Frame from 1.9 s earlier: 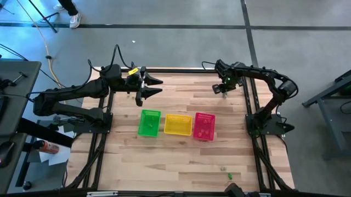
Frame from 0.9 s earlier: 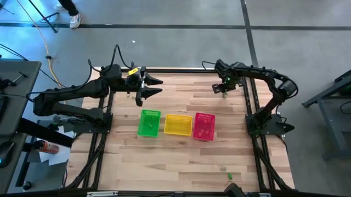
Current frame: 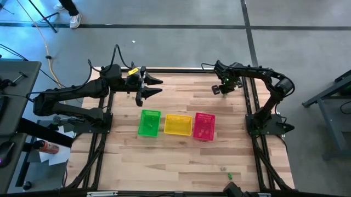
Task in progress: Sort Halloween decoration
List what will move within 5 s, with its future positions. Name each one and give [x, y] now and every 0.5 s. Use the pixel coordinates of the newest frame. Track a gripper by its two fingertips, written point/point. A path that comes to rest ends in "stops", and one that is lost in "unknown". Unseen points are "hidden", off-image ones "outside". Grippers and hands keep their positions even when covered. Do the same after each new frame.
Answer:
small green decoration: hidden hidden hidden [208, 76] [204, 80] [196, 89] [174, 106] [161, 116] [150, 124] stops
robot's left gripper: [163, 83]/[162, 90] [163, 82]/[162, 89] [162, 79]/[162, 86] [162, 78]/[162, 85] [162, 77]/[162, 84] [162, 77]/[162, 84] [161, 74]/[162, 81] stops
robot's right gripper: [224, 94]/[225, 93] [225, 91]/[225, 91] [222, 79]/[223, 79] [212, 78]/[212, 78] [202, 85]/[202, 84] [198, 88]/[198, 87] [173, 107]/[173, 106] [157, 115]/[157, 114] [154, 122]/[154, 118] [158, 115]/[158, 108] [183, 107]/[184, 101]

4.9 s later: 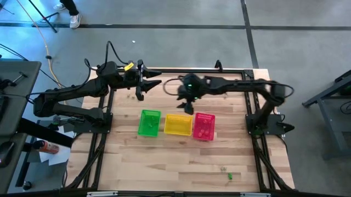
small green decoration: hidden hidden hidden [139, 97] [139, 97] hidden hidden hidden hidden [153, 75] [155, 85]
robot's left gripper: [161, 74]/[162, 81] [162, 75]/[162, 82] [161, 80]/[162, 85] [141, 85]/[145, 89] [135, 94]/[139, 98] [136, 93]/[140, 97] [136, 96]/[139, 100] [139, 97]/[139, 98] [146, 83]/[146, 83] [155, 79]/[156, 80] [160, 90]/[159, 90]
robot's right gripper: [178, 108]/[178, 101] [190, 95]/[191, 88] [191, 94]/[191, 86] [190, 92]/[192, 85] [190, 94]/[192, 87] [190, 94]/[192, 87] [190, 93]/[192, 86] [190, 93]/[192, 86] [190, 92]/[192, 86] [192, 88]/[193, 81] [192, 89]/[193, 81]

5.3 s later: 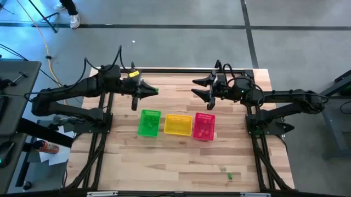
small green decoration: [157, 90] hidden hidden [152, 120] stops
robot's left gripper: [158, 91]/[158, 92] [149, 114]/[149, 115] [147, 122]/[147, 123] [146, 116]/[147, 121] [165, 77]/[165, 85] [169, 79]/[170, 87] stops
robot's right gripper: [191, 90]/[192, 82] [191, 90]/[192, 82] [191, 90]/[192, 83] [191, 90]/[192, 82] [193, 87]/[194, 79] [193, 89]/[193, 81] [203, 132]/[204, 131] [233, 173]/[240, 171] [227, 178]/[235, 175] [228, 180]/[235, 177] [231, 174]/[232, 174]

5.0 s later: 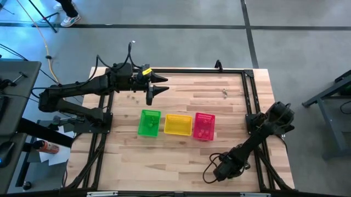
small green decoration: hidden hidden [203, 117] [198, 114] [188, 108] [179, 102] [164, 110] [150, 120] [149, 123] stops
robot's left gripper: [168, 80]/[169, 88] [168, 80]/[169, 88] [168, 81]/[169, 88] [168, 80]/[169, 88] [169, 82]/[169, 89] [166, 77]/[167, 85] [163, 72]/[164, 80] [162, 71]/[164, 78] [162, 70]/[164, 78] [158, 68]/[160, 75] [159, 68]/[161, 76]
robot's right gripper: [231, 174]/[232, 174] [234, 172]/[235, 172] [215, 133]/[215, 132] [187, 94]/[187, 94] [186, 86]/[186, 85] [180, 98]/[180, 97] [161, 108]/[161, 107] [149, 117]/[149, 117] [149, 121]/[149, 115] [170, 111]/[169, 104] [196, 115]/[196, 109]

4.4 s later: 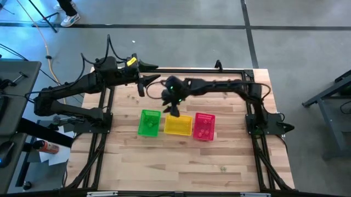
robot's left gripper: [158, 68]/[160, 75] [159, 68]/[161, 75] [160, 78]/[162, 85] [166, 98]/[166, 104] [165, 100]/[166, 106] stops
robot's right gripper: [164, 112]/[163, 106] [192, 113]/[192, 107] [198, 113]/[197, 105] [196, 109]/[196, 103] [203, 134]/[202, 129] [228, 174]/[231, 168] [225, 174]/[230, 167] [223, 171]/[228, 165] [222, 172]/[228, 166] [223, 172]/[228, 167] [223, 172]/[226, 169]

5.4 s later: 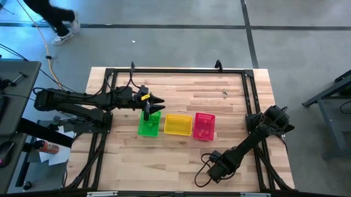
robot's left gripper: [164, 102]/[165, 107] [164, 98]/[165, 104] [164, 94]/[165, 99] [165, 89]/[165, 94] [163, 83]/[163, 89] [163, 83]/[162, 88] [163, 83]/[162, 88] [163, 84]/[163, 90] [164, 89]/[165, 95] [137, 99]/[141, 103] [120, 109]/[123, 114]
robot's right gripper: [224, 172]/[225, 170] [225, 166]/[227, 164] [220, 149]/[222, 147] [188, 125]/[190, 123] [181, 120]/[182, 118] [179, 126]/[179, 124] [178, 126]/[179, 120] [187, 104]/[189, 97] [187, 97]/[188, 89] [188, 96]/[190, 89] [185, 98]/[188, 91]

